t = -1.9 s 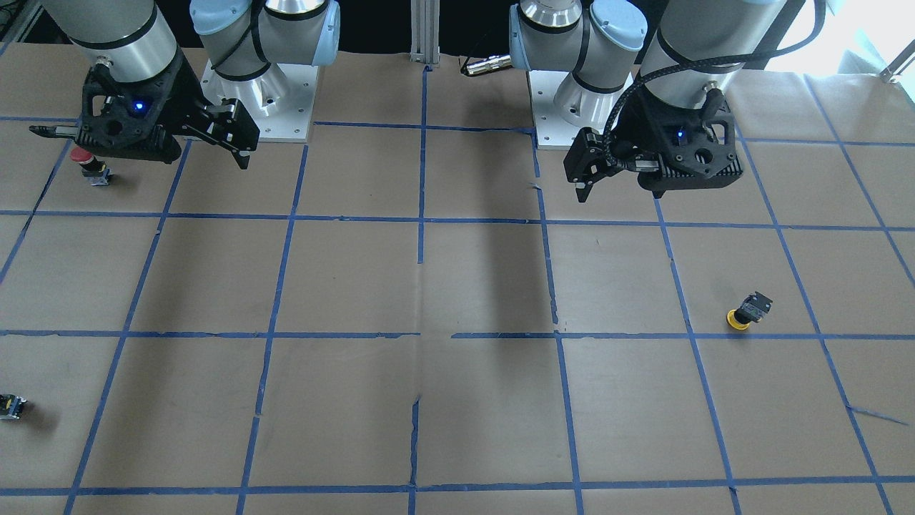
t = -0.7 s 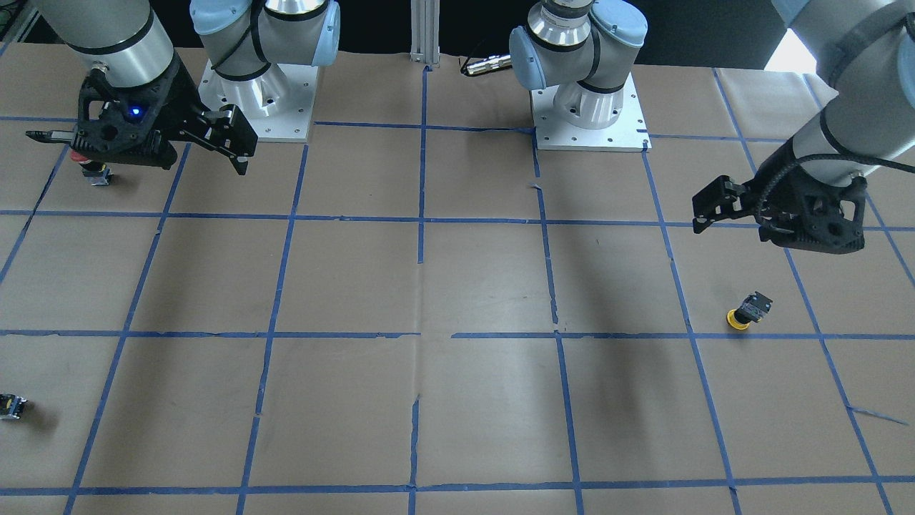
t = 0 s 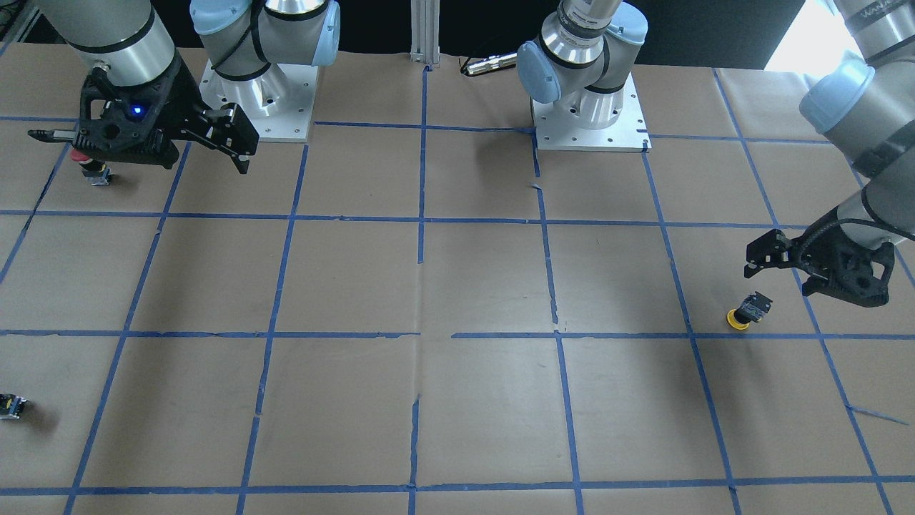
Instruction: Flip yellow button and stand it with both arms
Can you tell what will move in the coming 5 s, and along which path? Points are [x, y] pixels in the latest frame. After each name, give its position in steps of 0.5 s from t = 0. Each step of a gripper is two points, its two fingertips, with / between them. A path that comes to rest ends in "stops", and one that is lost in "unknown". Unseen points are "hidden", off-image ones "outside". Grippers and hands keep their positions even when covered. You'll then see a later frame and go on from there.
yellow push button: [749, 310] [749, 310] [749, 310] [749, 310] [749, 310] [731, 304] [684, 287] [602, 241] [502, 179] [427, 137] [404, 133]
robot's left gripper: [800, 290]/[747, 274] [783, 319]/[734, 298] [775, 318]/[730, 297] [776, 316]/[732, 295] [767, 314]/[736, 300] [772, 318]/[750, 307] [724, 298]/[704, 286] [610, 242]/[597, 228] [517, 173]/[512, 157] [432, 140]/[431, 122] [418, 138]/[417, 119]
robot's right gripper: [243, 168]/[175, 163] [245, 168]/[177, 163] [246, 182]/[180, 177] [243, 197]/[176, 191] [241, 202]/[175, 196] [238, 204]/[172, 198] [234, 209]/[167, 202] [224, 228]/[171, 209] [248, 251]/[228, 220] [320, 232]/[308, 194] [343, 206]/[333, 167]

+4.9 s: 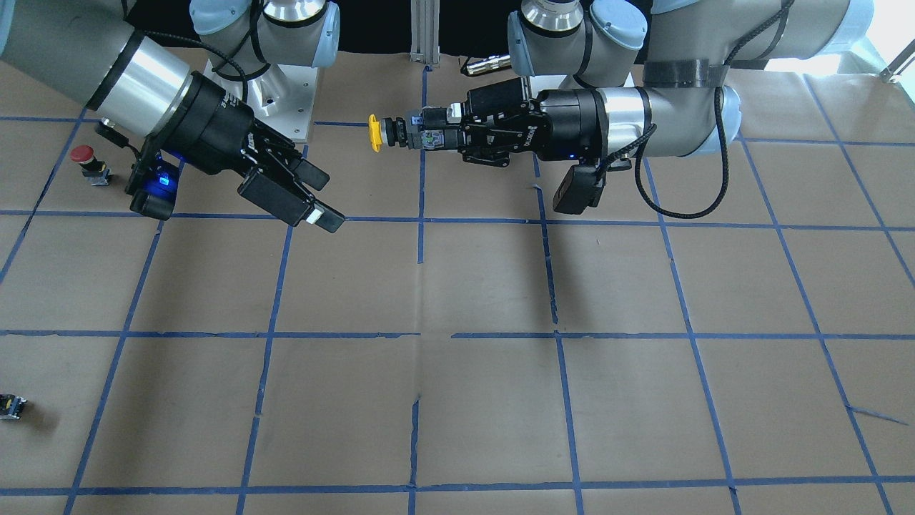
yellow push button: [405, 133] [403, 132] [402, 131] [402, 127] [402, 125] [389, 132] [376, 140] [327, 156] [219, 187] [114, 217] [68, 239]
robot's left gripper: [418, 138]/[418, 119] [417, 137]/[417, 118] [417, 137]/[417, 118] [417, 134]/[417, 114] [417, 133]/[417, 114] [418, 135]/[417, 115] [430, 148]/[429, 104] [470, 163]/[464, 124] [516, 198]/[491, 175] [574, 225]/[524, 213] [666, 225]/[600, 225]
robot's right gripper: [342, 211]/[331, 173] [357, 181]/[351, 140] [366, 166]/[359, 125] [379, 145]/[371, 107] [387, 143]/[379, 110] [389, 138]/[385, 120] [385, 141]/[381, 123] [299, 187]/[296, 172] [196, 219]/[181, 212] [87, 233]/[63, 237] [41, 256]/[14, 266]

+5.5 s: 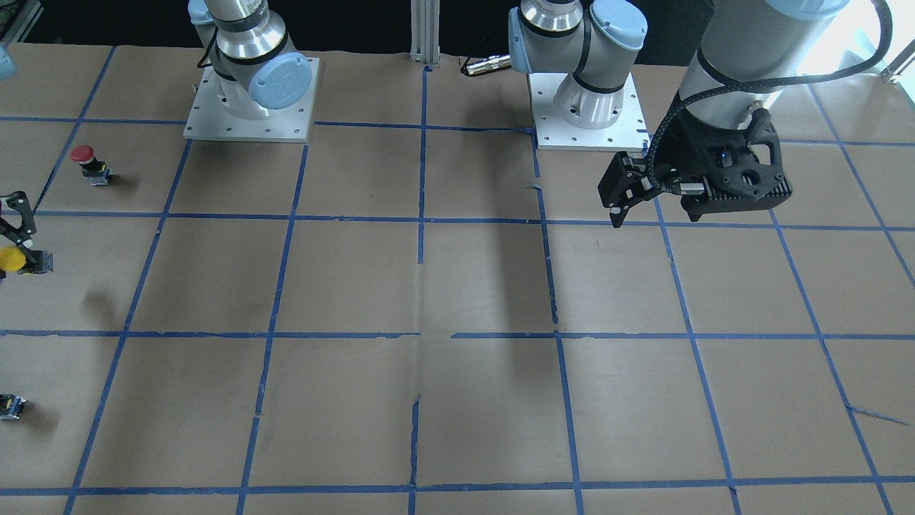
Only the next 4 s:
yellow push button: [24, 260] [39, 262] [54, 264] [60, 265] stops
robot's right gripper: [36, 262]/[8, 275] [49, 261]/[23, 275] [65, 258]/[42, 273] [64, 258]/[41, 273] [65, 256]/[38, 274] [53, 241]/outside [27, 231]/outside [79, 201]/[16, 198] [133, 147]/[77, 127]

